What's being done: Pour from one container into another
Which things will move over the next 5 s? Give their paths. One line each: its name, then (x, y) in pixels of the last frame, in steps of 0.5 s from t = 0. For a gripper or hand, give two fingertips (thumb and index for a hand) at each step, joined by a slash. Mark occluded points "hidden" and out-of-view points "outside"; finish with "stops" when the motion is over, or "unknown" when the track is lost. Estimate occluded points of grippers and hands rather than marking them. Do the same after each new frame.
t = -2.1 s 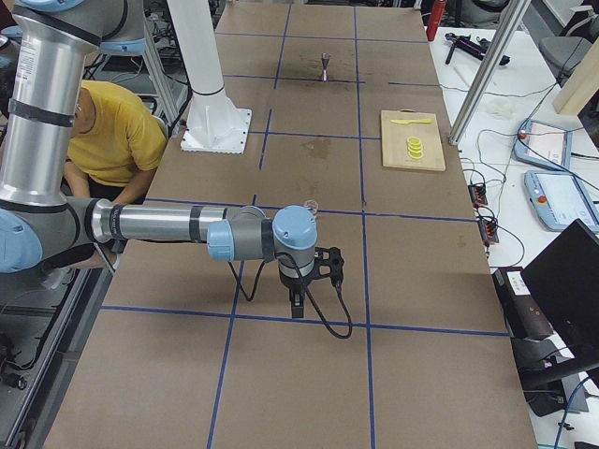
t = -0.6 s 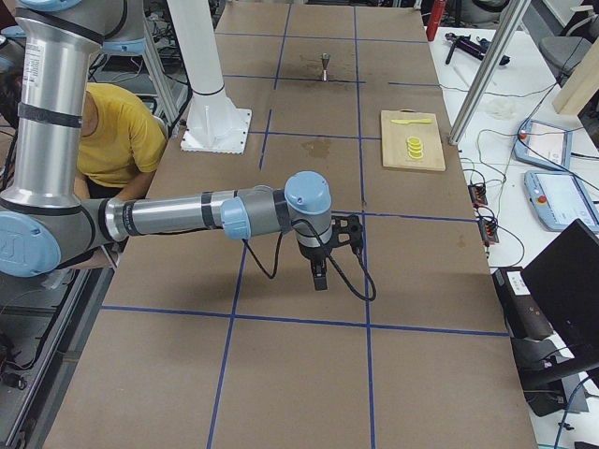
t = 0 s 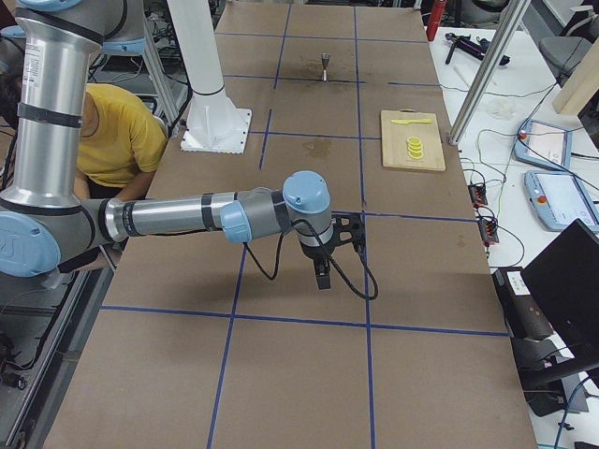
robot's left gripper: outside outside (364, 9)/(353, 15) (351, 31)/(342, 36) (339, 43)/(331, 50) (330, 52)/(324, 59) (329, 59)/(323, 67) (328, 65)/(323, 73) stops

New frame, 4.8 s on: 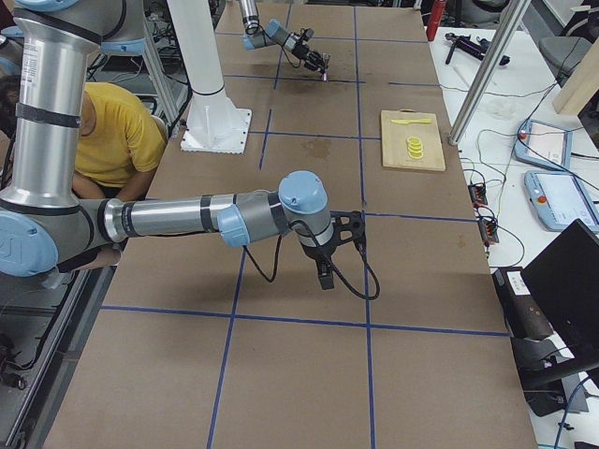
steel jigger: (325, 67) (325, 67) (325, 67) (324, 65) (324, 63) (318, 67) (311, 72) (310, 80) (316, 90) (323, 100) (327, 106)
robot's left gripper: (327, 69)/(325, 74) (327, 69)/(325, 73) (327, 69)/(325, 73) (328, 68)/(327, 70) (328, 65)/(326, 67) (322, 66)/(320, 67) (312, 74)/(308, 75) (310, 87)/(306, 88) (321, 103)/(316, 104) (331, 112)/(326, 113) (329, 113)/(324, 114)
robot's right gripper: (326, 253)/(330, 284) (326, 253)/(330, 284) (326, 252)/(331, 284) (326, 252)/(331, 283) (326, 252)/(331, 283) (326, 253)/(330, 284) (326, 253)/(330, 285) (326, 253)/(330, 284) (328, 251)/(332, 283) (331, 247)/(334, 278) (345, 214)/(343, 244)

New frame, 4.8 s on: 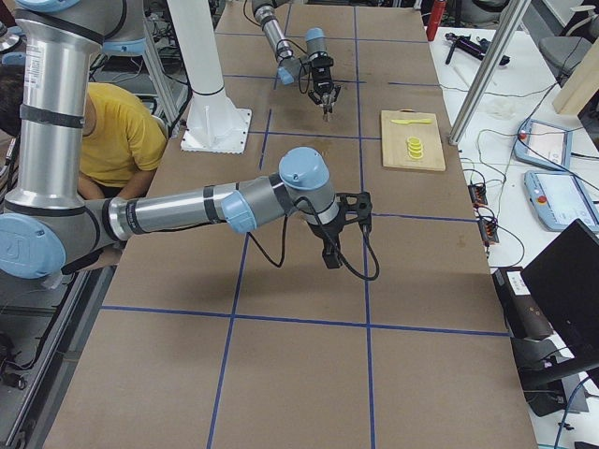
small clear glass cup: hidden (311, 210) (311, 210) (311, 210) (311, 210) (311, 210) (311, 210) (311, 210) (310, 209) (310, 208) (314, 184)
robot's right gripper: (341, 226)/(340, 258) (347, 194)/(342, 222) (335, 181)/(328, 205) (318, 185)/(313, 206) (315, 188)/(312, 208) (317, 194)/(314, 213) (317, 201)/(314, 220) (316, 206)/(314, 222) (315, 209)/(314, 219) (316, 208)/(315, 217) (317, 189)/(317, 199)

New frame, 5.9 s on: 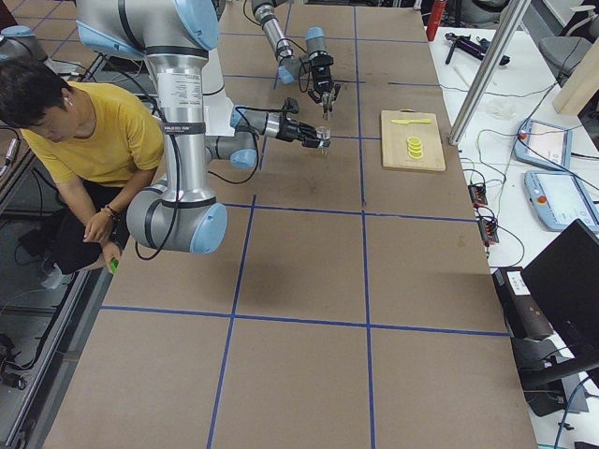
small clear glass cup: (323, 138) (325, 116) (326, 107) (327, 100) (328, 97) (328, 96) (330, 94) stops
hand (person's right, holding green tool) on the left: (120, 260)/(111, 272) (116, 264)/(107, 277) (113, 267)/(105, 280) (110, 269)/(102, 283) (110, 270)/(102, 284) (111, 269)/(104, 283) (113, 265)/(105, 279) (114, 262)/(106, 275) (117, 252)/(110, 264) (118, 242)/(113, 252) (117, 236)/(111, 243)
robot's right gripper: (327, 140)/(330, 147) (329, 117)/(332, 121) (330, 104)/(333, 107) (329, 104)/(333, 104) (330, 104)/(334, 103) (331, 104)/(336, 100) (334, 100)/(339, 94) stops

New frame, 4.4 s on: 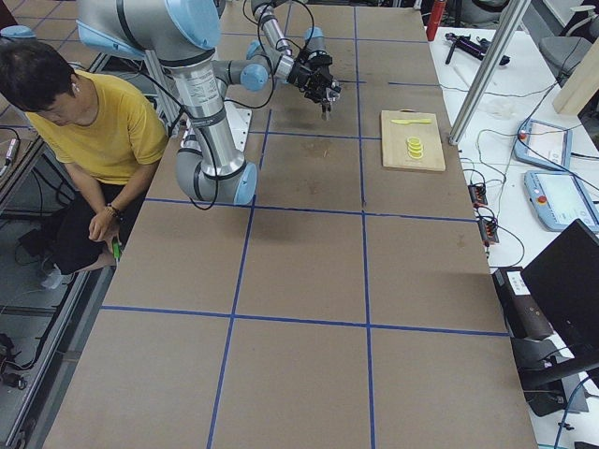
steel jigger: (327, 106) (327, 106) (327, 105) (327, 104) (328, 103) (328, 93) (329, 84) (325, 66) (322, 50) (320, 40) (318, 42)
small clear glass cup: (332, 92) (332, 91) (332, 90) (335, 89) (337, 89) (340, 95) (343, 101) stops
hand (person's right, holding green tool) on the left: (119, 243)/(113, 254) (117, 238)/(111, 246) (116, 233)/(109, 239) (114, 230)/(108, 237) stops
robot's left gripper: (328, 112)/(323, 112) (328, 112)/(323, 112) (328, 112)/(323, 112) (328, 111)/(324, 112) (329, 109)/(324, 110) (330, 102)/(325, 103) (332, 88)/(328, 88) (331, 71)/(326, 72) (322, 57)/(318, 57) (323, 45)/(319, 46) (320, 49)/(317, 50)
robot's right gripper: (335, 100)/(341, 92) (334, 100)/(340, 92) (334, 94)/(340, 87) (334, 93)/(339, 90) (339, 94)/(344, 95) (344, 103)/(349, 105) (347, 106)/(351, 109) stops

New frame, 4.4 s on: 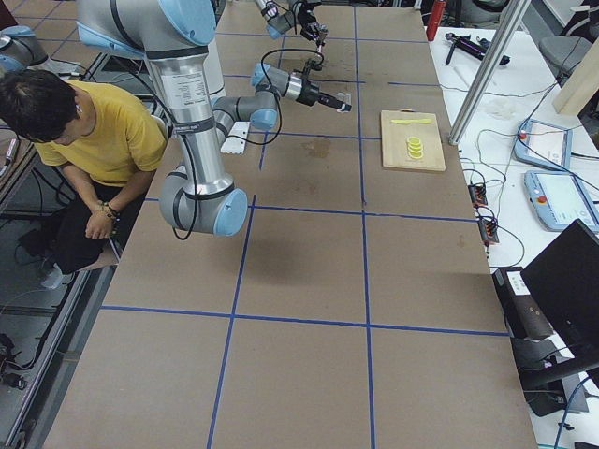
steel jigger: (320, 39) (318, 42) (316, 44) (315, 47) (315, 51) (315, 56) (316, 59) (316, 61) stops
hand (person's right, holding green tool) on the left: (112, 225)/(106, 234) (113, 226)/(106, 234) (113, 226)/(106, 235) (114, 226)/(107, 235) (114, 226)/(108, 235) (114, 224)/(108, 232) (114, 222)/(109, 231) (114, 222)/(109, 231) (114, 222)/(109, 230) (107, 224)/(101, 233) (94, 228)/(86, 238)
hand (person's left, with bracelet) on the right: (87, 233)/(93, 239) (88, 233)/(94, 239) (88, 234)/(95, 239) (89, 234)/(96, 239) (91, 233)/(97, 238) (84, 228)/(91, 233) (81, 224)/(89, 230) (81, 223)/(89, 229) (82, 221)/(90, 228) (81, 221)/(88, 227) (78, 222)/(84, 228)
robot's left gripper: (324, 47)/(320, 47) (321, 47)/(317, 48) (318, 50)/(315, 51) (318, 50)/(315, 51) (318, 52)/(316, 53) (318, 57)/(316, 58) (318, 62)/(316, 64) (317, 64)/(315, 65) stops

